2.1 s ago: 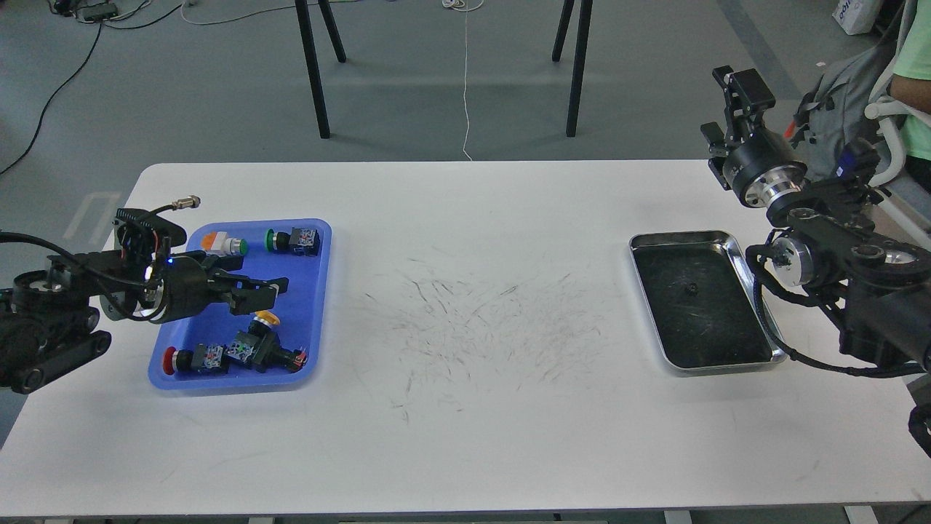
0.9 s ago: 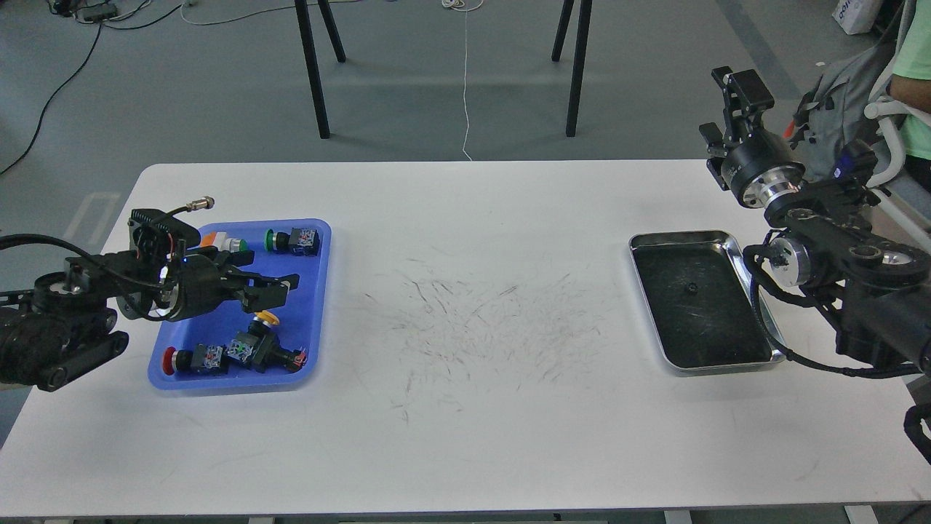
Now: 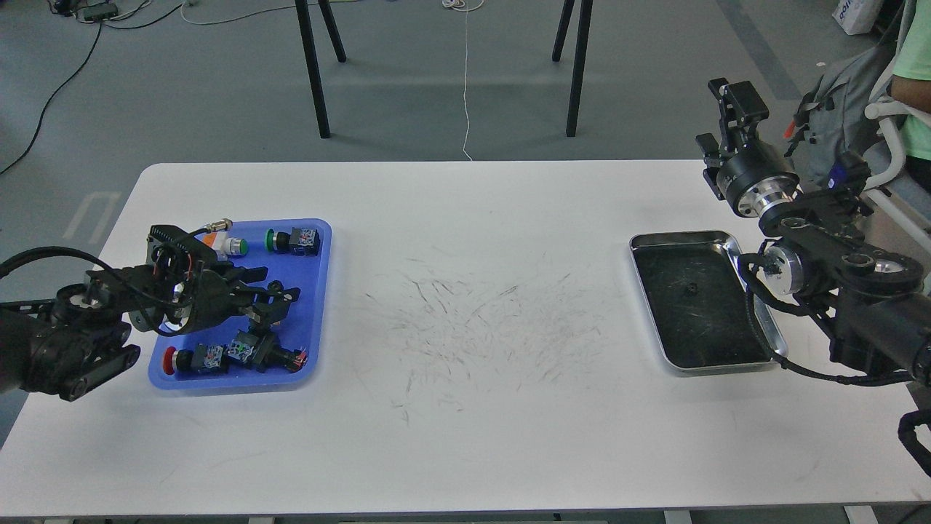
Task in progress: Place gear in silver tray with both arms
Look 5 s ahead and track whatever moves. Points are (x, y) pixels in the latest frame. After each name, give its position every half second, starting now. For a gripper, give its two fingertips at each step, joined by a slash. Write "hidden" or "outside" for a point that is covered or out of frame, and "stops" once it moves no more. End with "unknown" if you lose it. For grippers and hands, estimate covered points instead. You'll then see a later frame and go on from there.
small black gear: (275, 287) (275, 287) (276, 287) (277, 283) (291, 245) (396, 192) (469, 260) (541, 328) (535, 347) (534, 355) (534, 360)
robot's left gripper: (295, 293)/(269, 275) (285, 294)/(266, 281) (281, 293)/(271, 285) (278, 285)/(274, 283) (290, 237)/(286, 234) (413, 189)/(411, 187) (532, 289)/(530, 286) (542, 332)/(540, 328) (537, 350)/(534, 345) (537, 361)/(528, 345) (544, 362)/(530, 338)

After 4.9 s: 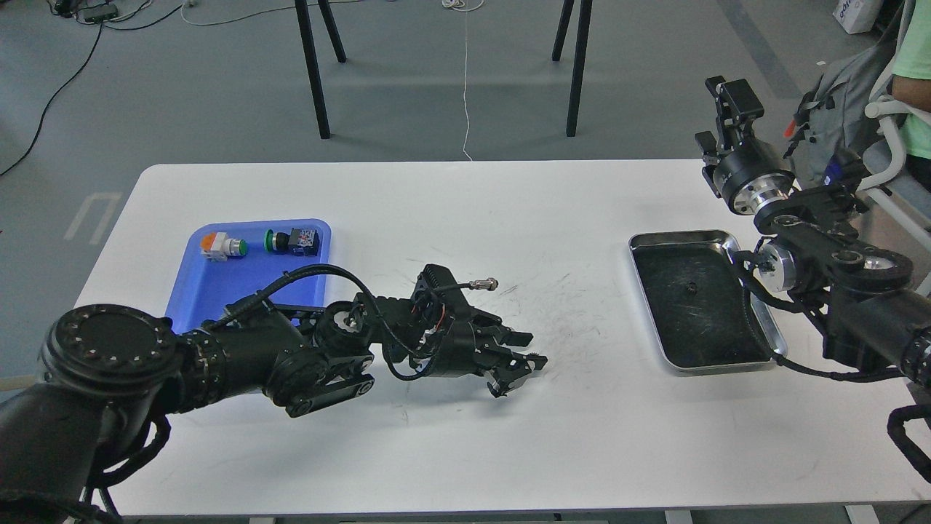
robot's left gripper: (543, 364)/(529, 340) (573, 287)/(547, 262) (481, 132)/(445, 143) (370, 60)/(359, 108) (295, 56)/(306, 115) (237, 42)/(257, 102) (233, 45)/(258, 106) (252, 47)/(275, 107) stops
robot's right gripper: (709, 82)/(699, 132) (707, 80)/(696, 130) (690, 64)/(681, 115) (647, 57)/(649, 106) (579, 124)/(602, 157) (554, 213)/(588, 222) (533, 277)/(568, 258) (541, 325)/(568, 286) (516, 378)/(532, 328) (523, 390)/(533, 348) (531, 384)/(539, 350)

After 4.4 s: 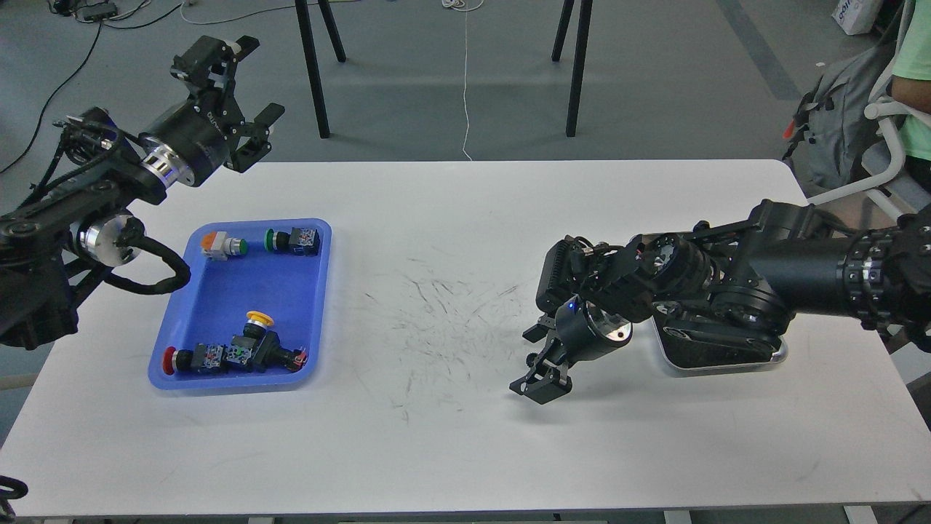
small black gear: (534, 360) (533, 358) (533, 357) (532, 357) hidden hidden hidden hidden hidden (706, 320) (706, 320)
robot's left gripper: (250, 44)/(273, 105) (248, 43)/(273, 104) (249, 42)/(274, 103) (249, 45)/(273, 105) (252, 48)/(275, 109) (259, 51)/(281, 111) (274, 55)/(295, 114) (278, 58)/(298, 117) (279, 59)/(298, 117) (278, 59)/(298, 118) (293, 48)/(317, 108)
robot's right gripper: (519, 390)/(530, 345) (532, 384)/(540, 350) (528, 376)/(533, 355) (532, 360)/(533, 358) (534, 306)/(535, 305) (630, 269)/(631, 268) (713, 308)/(714, 307) (721, 316)/(722, 313) (714, 328)/(728, 306) (688, 306)/(716, 269) (614, 137)/(649, 149)

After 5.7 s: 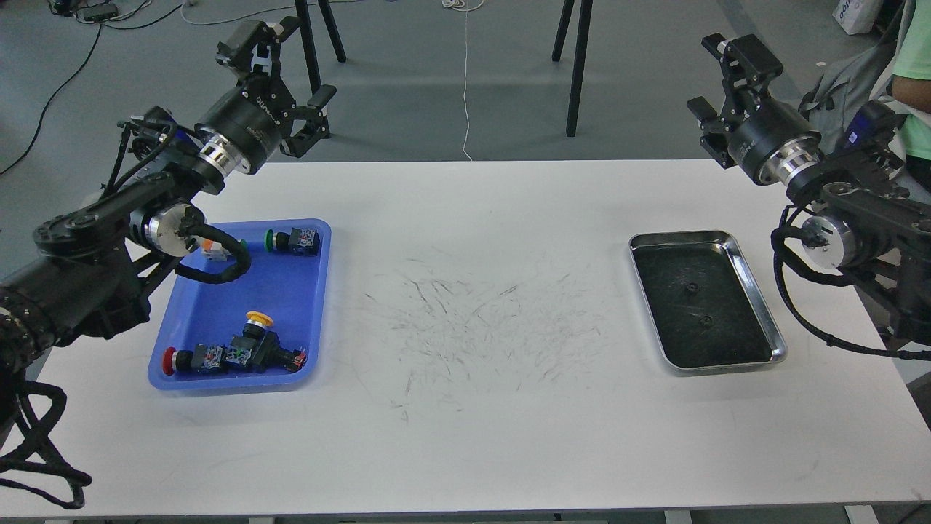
robot's left gripper: (293, 25)/(326, 87) (282, 22)/(318, 84) (281, 23)/(319, 84) (284, 15)/(324, 78) (284, 23)/(324, 84) (285, 24)/(324, 86) (283, 23)/(323, 84) (285, 23)/(324, 85) (279, 49)/(317, 107) (286, 77)/(323, 132) (284, 84)/(320, 138)
robot's right gripper: (707, 40)/(692, 99) (712, 37)/(690, 96) (712, 43)/(684, 102) (730, 49)/(694, 106) (722, 58)/(687, 114) stops

